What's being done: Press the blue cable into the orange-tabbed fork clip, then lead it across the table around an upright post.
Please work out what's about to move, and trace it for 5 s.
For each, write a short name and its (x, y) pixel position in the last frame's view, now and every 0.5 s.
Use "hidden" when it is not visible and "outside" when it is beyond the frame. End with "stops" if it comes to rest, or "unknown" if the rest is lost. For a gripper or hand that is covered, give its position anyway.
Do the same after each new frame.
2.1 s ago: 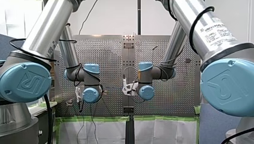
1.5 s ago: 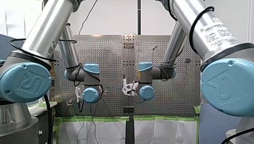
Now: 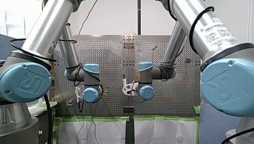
robot's left gripper: (100, 88) (100, 88) (100, 88) (100, 88) (100, 88) (100, 88) (100, 88) (100, 88) (102, 90) (99, 90) (96, 95)
robot's right gripper: (136, 85) (136, 85) (136, 85) (136, 85) (135, 86) (135, 98) (135, 99) (135, 99) (129, 87) (131, 82) (128, 88)

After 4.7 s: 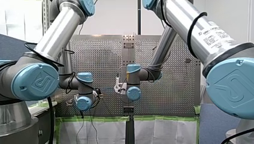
blue cable: (94, 112) (93, 115) (92, 117) (91, 120) (92, 119) (92, 118) stops
robot's left gripper: (98, 91) (95, 95) (90, 102) (88, 110) (89, 106) (89, 104) (90, 102) (91, 96) stops
robot's right gripper: (130, 85) (127, 90) (128, 98) (126, 104) (126, 102) (128, 101) stops

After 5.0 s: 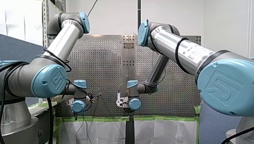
robot's left gripper: (91, 96) (91, 98) (92, 97) (92, 99) (93, 98) (93, 98) (94, 97) (92, 100) (91, 103) (90, 106) (91, 103)
robot's right gripper: (128, 100) (128, 100) (129, 100) (131, 100) (131, 100) (131, 100) (132, 99) stops

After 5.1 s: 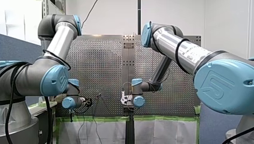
robot's left gripper: (91, 102) (92, 95) (93, 96) (94, 97) (95, 97) (95, 98) (95, 98) (99, 98) (104, 95) (105, 93) (102, 98)

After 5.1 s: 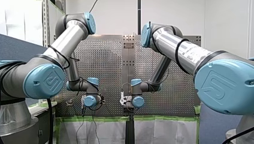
blue cable: (96, 115) (96, 115) (96, 114) (96, 114) (96, 114) (96, 114) (96, 114) (96, 113) (97, 112) (97, 108) (98, 104)
robot's left gripper: (102, 99) (102, 99) (105, 98) (104, 97) (105, 96) (106, 95) (106, 95) (106, 96) (107, 95) (108, 87) (108, 77)
robot's right gripper: (132, 99) (131, 99) (131, 99) (131, 99) (131, 99) (131, 99) (131, 99) (131, 99) (132, 94) (132, 83) (132, 70)

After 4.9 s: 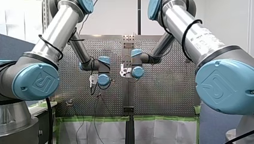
blue cable: (98, 105) (98, 100) (99, 97) (99, 95) (100, 93) (100, 90) (101, 89) (101, 88) (102, 87) stops
robot's left gripper: (108, 79) (110, 68) (113, 62) (114, 55) (116, 50) (120, 44) (123, 39) (125, 34) (130, 38) (134, 38) (139, 40)
robot's right gripper: (132, 73) (132, 63) (134, 54) (136, 47) (139, 42) (143, 38) (149, 36) (154, 35) (159, 35) (163, 34) (169, 35)

